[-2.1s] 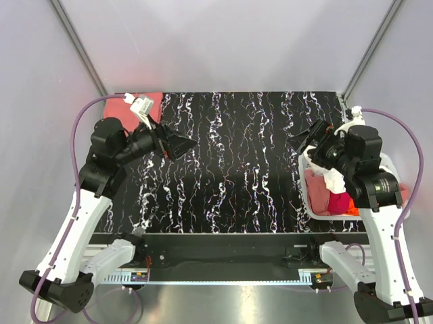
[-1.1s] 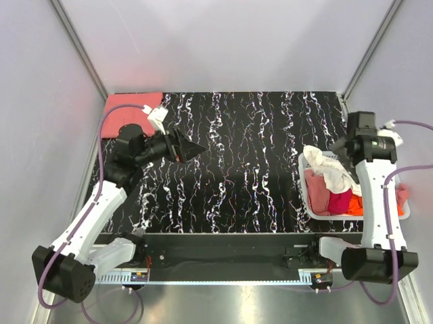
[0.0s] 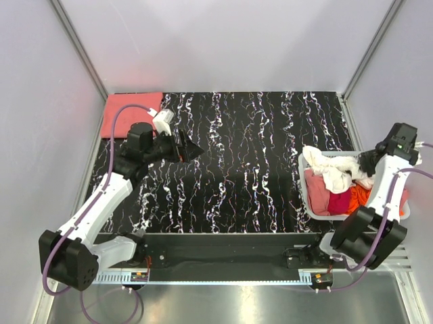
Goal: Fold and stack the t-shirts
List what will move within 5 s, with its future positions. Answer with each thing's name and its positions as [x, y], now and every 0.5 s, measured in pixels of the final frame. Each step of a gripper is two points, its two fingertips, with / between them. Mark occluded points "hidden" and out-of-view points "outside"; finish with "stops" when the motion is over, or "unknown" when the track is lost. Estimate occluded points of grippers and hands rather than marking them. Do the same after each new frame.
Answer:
white t-shirt with robot arm print: [338, 169] [350, 135] [297, 110] [231, 171] [229, 177] [230, 177] [228, 173] [216, 151] [215, 144] [218, 158] [218, 158]
robot's left gripper: [187, 149]/[204, 151] [187, 150]/[203, 152] [177, 147]/[196, 148] [170, 151]/[189, 151] [180, 173]/[195, 170] [199, 185]/[211, 184] [214, 191]/[216, 191] [177, 112]/[177, 112] [171, 194]/[179, 193] [159, 170]/[172, 165] [162, 166]/[167, 163]
robot's right gripper: [359, 165]/[359, 165] [398, 102]/[398, 102] [304, 61]/[304, 61] [268, 153]/[275, 158] [265, 144]/[274, 148] [242, 139]/[251, 141] [228, 154]/[231, 153] [245, 87]/[245, 87] [275, 160]/[279, 161] [269, 135]/[277, 138] [265, 140]/[272, 143]

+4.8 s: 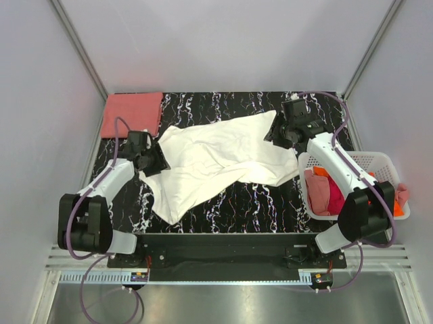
white t-shirt with robot arm print: [218, 158] [218, 158] [218, 158] [218, 158] [218, 158] [212, 156] [203, 156] stops
robot's left gripper: [160, 171]/[169, 167] [161, 171]/[168, 167] [160, 171]/[168, 167] [164, 170]/[167, 169] [167, 165]/[167, 165] [132, 137]/[132, 137] [138, 153]/[138, 153] [144, 167]/[144, 167] stops
robot's right gripper: [265, 139]/[273, 143] [264, 138]/[272, 141] [264, 139]/[271, 142] [265, 137]/[273, 141] [265, 143]/[273, 147] [271, 156]/[279, 162] [262, 152]/[270, 158] [257, 159]/[263, 165] stops

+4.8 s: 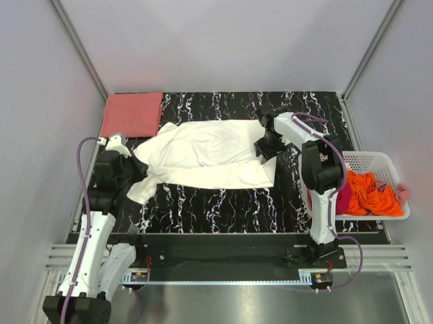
white t-shirt with robot arm print: [206, 157] [206, 154] [198, 140] [177, 130] [187, 172] [182, 131] [172, 135] [189, 171] [207, 182] [207, 175] [209, 174]
robot's left gripper: [146, 165]/[146, 165] [146, 165]/[146, 165] [122, 97]/[122, 97] [14, 112]/[14, 112] [68, 62]/[68, 62] [89, 41]/[89, 41] outside [49, 17]/[49, 17] [145, 94]/[145, 94] [146, 95]/[146, 95] [142, 112]/[142, 112]
robot's right gripper: [259, 157]/[263, 164] [261, 164]/[261, 164] [282, 97]/[282, 97] [349, 93]/[349, 93] [323, 80]/[323, 80] [309, 69]/[309, 69] [343, 100]/[343, 100] [333, 52]/[333, 52] [276, 114]/[276, 114] [274, 106]/[274, 106] [280, 106]/[280, 106]

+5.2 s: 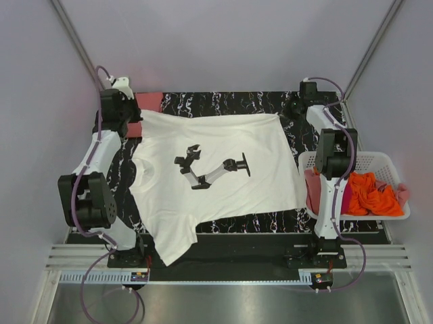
white t-shirt with robot arm print: [210, 175] [213, 184] [213, 185] stops
robot's left gripper: [139, 110]/[139, 110] [142, 144]/[142, 144] [143, 160]/[143, 160] [142, 162]/[142, 162] [148, 173]/[148, 173] [150, 179]/[150, 179] [152, 180]/[152, 180] [154, 183]/[154, 183] [155, 184]/[155, 184] [161, 188]/[161, 188] [157, 187]/[157, 187]
robot's right gripper: [279, 115]/[279, 115] [284, 124]/[284, 124] [286, 135]/[286, 135] [288, 139]/[288, 139] [287, 143]/[290, 145] [279, 139]/[282, 141] [283, 152]/[285, 154] stops

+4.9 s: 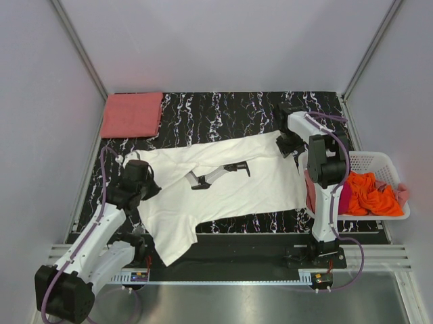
robot's left gripper: [157, 187]/[157, 187] [158, 188]/[158, 188] [163, 194]/[164, 194] [151, 164]/[160, 160] [131, 158]/[141, 151] [138, 158]/[141, 156] [137, 155]/[138, 154] [132, 142]/[136, 140] [142, 174]/[147, 170] [140, 168]/[146, 165] [138, 163]/[143, 160]
robot's right gripper: [284, 154]/[286, 157] [288, 153]/[288, 153] [289, 151]/[289, 151] [287, 143]/[290, 145] [275, 130]/[278, 132] [267, 139]/[269, 140] [273, 140]/[275, 141] [272, 135]/[275, 137] [252, 146]/[256, 147] [251, 149]/[253, 149] [263, 149]/[265, 150]

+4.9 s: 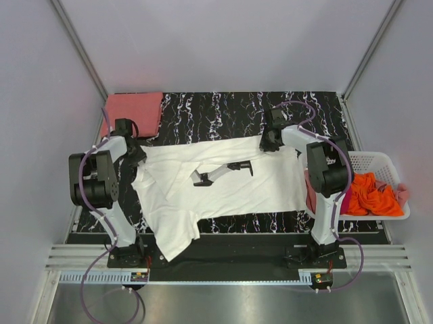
robot's left gripper: [138, 165]/[143, 162] [135, 154]/[141, 150] [145, 185]/[153, 179] [147, 216]/[155, 211] [150, 223]/[156, 217] [153, 219]/[159, 214] [155, 211]/[155, 211] [143, 201]/[149, 196] [150, 167]/[154, 164] [151, 173]/[155, 170] [139, 175]/[143, 171]
robot's right gripper: [263, 150]/[265, 150] [265, 146]/[269, 147] [267, 137]/[271, 139] [267, 139]/[271, 141] [268, 137]/[272, 139] [272, 146]/[277, 148] [263, 175]/[268, 177] [259, 173]/[263, 176] [259, 165]/[264, 167] [263, 163]/[268, 165] [267, 168]/[272, 170]

